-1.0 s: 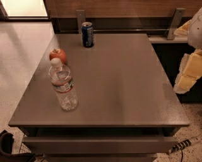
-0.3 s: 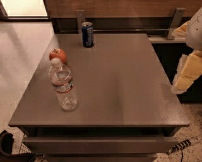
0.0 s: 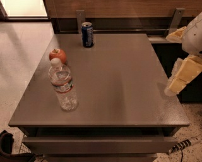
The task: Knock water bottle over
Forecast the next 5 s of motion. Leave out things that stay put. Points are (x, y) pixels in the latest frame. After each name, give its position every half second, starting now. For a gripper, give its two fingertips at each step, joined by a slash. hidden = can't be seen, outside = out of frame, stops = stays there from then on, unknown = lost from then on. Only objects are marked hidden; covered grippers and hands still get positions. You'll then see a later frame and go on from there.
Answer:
robot gripper with yellow fingers: (167, 38)/(168, 93) (146, 48)/(143, 97) (134, 52)/(128, 98) (126, 54)/(118, 99) (119, 55)/(108, 99) (106, 56)/(94, 102) (93, 57)/(82, 104) (83, 59)/(72, 108) (74, 61)/(63, 111) (66, 69)/(58, 97) (62, 73)/(55, 93)

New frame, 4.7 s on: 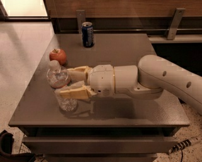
clear plastic water bottle: (62, 87) (61, 88) (60, 89) (65, 84) (70, 78) (73, 78) (74, 80) (75, 85) (73, 90) (71, 95) (71, 94)
robot gripper with yellow fingers: (63, 72)/(56, 93) (62, 73)/(55, 93) (61, 74)/(53, 94) (64, 69)/(57, 89) (67, 63)/(62, 83) (67, 66)/(63, 83) (67, 70)/(64, 85) (67, 76)/(64, 90) (66, 83)/(63, 97) (64, 88)/(61, 102) (63, 88)/(61, 102)

